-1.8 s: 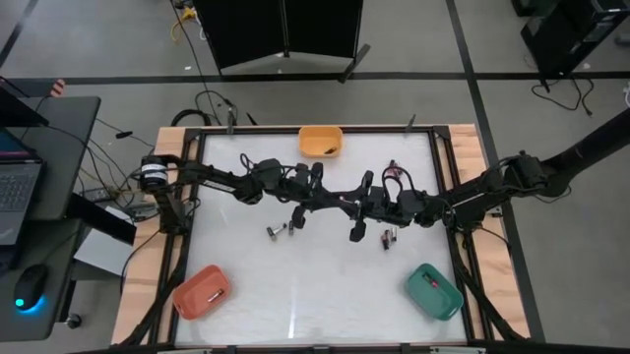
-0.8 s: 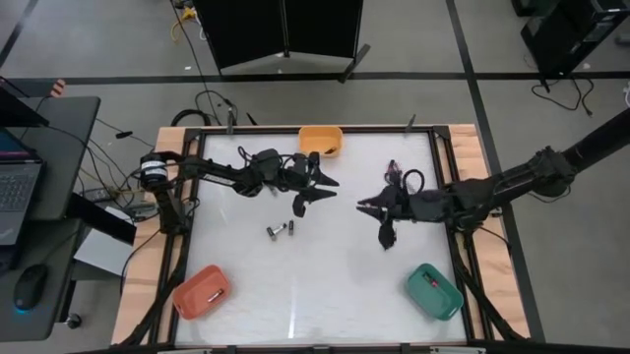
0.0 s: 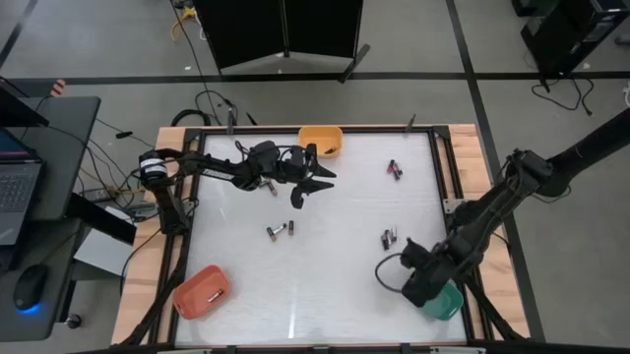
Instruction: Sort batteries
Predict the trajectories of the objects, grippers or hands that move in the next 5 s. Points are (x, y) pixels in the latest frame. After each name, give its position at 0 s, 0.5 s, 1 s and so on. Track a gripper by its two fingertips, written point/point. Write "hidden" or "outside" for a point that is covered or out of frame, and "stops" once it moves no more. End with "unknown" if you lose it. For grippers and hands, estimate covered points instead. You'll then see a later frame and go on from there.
robot's left gripper: (336, 176)/(334, 185) (335, 174)/(333, 183) (335, 174)/(333, 183) (335, 173)/(333, 182) (335, 173)/(333, 182) (335, 176)/(332, 185) (319, 193)/(318, 199) (308, 196)/(307, 202) stops
robot's right gripper: (417, 285)/(420, 282) (418, 287)/(420, 284) (421, 287)/(423, 284) (423, 289)/(426, 285) (424, 291)/(429, 285) (429, 283)/(430, 281) (400, 245)/(401, 244) (390, 235)/(398, 233) (394, 233)/(401, 231) (401, 233)/(404, 231) (400, 227)/(403, 226)

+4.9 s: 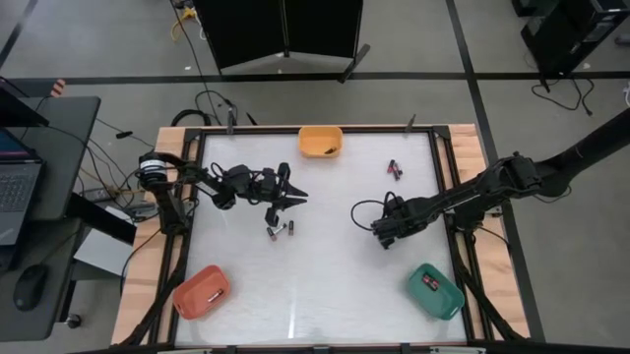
robot's left gripper: (308, 195)/(307, 201) (306, 182)/(305, 187) (311, 178)/(309, 183) (314, 169)/(312, 177) (325, 165)/(322, 175) (326, 166)/(324, 173) (326, 169)/(325, 172) (326, 169)/(324, 172) (320, 171)/(320, 174) (287, 204)/(287, 207) (241, 248)/(242, 251)
robot's right gripper: (400, 229)/(403, 228) (383, 213)/(385, 211) (333, 182)/(335, 180) (321, 165)/(323, 162) (320, 164)/(321, 161) (318, 165)/(319, 162) (318, 165)/(319, 162) (319, 164)/(324, 154) (337, 161)/(341, 152) (343, 169)/(343, 168) (343, 173)/(344, 173)

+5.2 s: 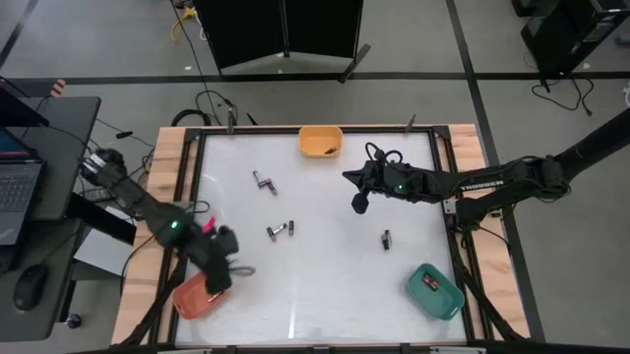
robot's left gripper: (225, 267)/(226, 271) (209, 290)/(211, 293) (206, 289)/(207, 291) (207, 284)/(209, 286) (206, 285)/(209, 289) (217, 275)/(218, 276) (257, 243)/(257, 243) (288, 214)/(288, 214) (293, 213)/(293, 214) (289, 211)/(291, 218) (293, 221)/(292, 230)
robot's right gripper: (343, 174)/(343, 174) (343, 174)/(343, 174) (343, 174)/(344, 174) (344, 173)/(344, 173) (344, 174)/(344, 173) (344, 173)/(344, 173) (336, 182)/(336, 181) (334, 190)/(334, 190) stops

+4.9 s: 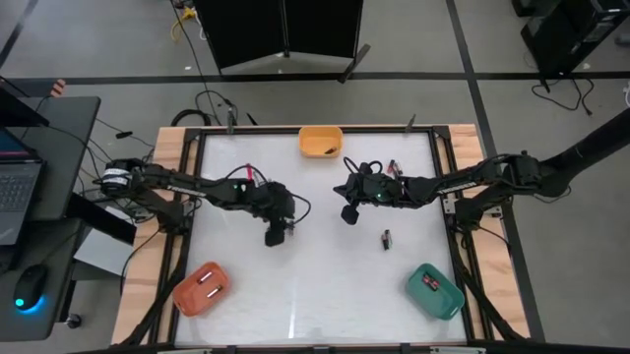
robot's left gripper: (294, 219)/(294, 228) (292, 221)/(291, 236) (293, 220)/(292, 238) (294, 219)/(293, 238) (295, 221)/(293, 239) (295, 222)/(293, 236) (304, 206)/(304, 219) (315, 153)/(319, 166) (318, 135)/(320, 146) (315, 138)/(317, 148) (313, 139)/(315, 150)
robot's right gripper: (334, 190)/(334, 189) (333, 196)/(333, 196) (334, 200)/(334, 199) (334, 200)/(334, 200) (335, 201)/(335, 201) (335, 201)/(335, 200) (340, 201)/(340, 200) (346, 196)/(346, 195) (346, 192)/(346, 192) stops

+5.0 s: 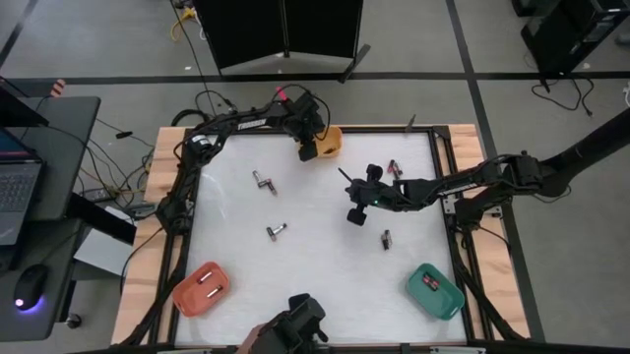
robot's left gripper: (313, 139)/(315, 150) (311, 139)/(314, 151) (320, 127)/(324, 139) (340, 125)/(341, 125) (356, 122)/(356, 122) (370, 132)/(370, 132) (354, 145)/(354, 145) (317, 163)/(317, 164) (305, 172)/(305, 173) stops
robot's right gripper: (346, 190)/(346, 190) (346, 190)/(346, 189) (346, 190)/(346, 188) (353, 184)/(353, 184) (356, 184)/(356, 184) (358, 185)/(358, 185) (367, 183)/(367, 183) (363, 182)/(363, 182) (360, 178)/(360, 178) (392, 167)/(395, 165) (398, 166)/(405, 163)

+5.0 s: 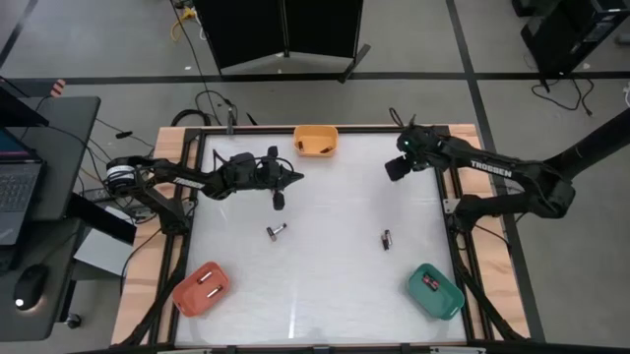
robot's right gripper: (398, 166)/(405, 163) (394, 179)/(402, 176) (393, 185)/(400, 181) (394, 184)/(402, 181) (393, 181)/(400, 179) (397, 178)/(399, 178) (393, 184)/(396, 183) (361, 164)/(363, 162) (331, 141)/(332, 139) stops

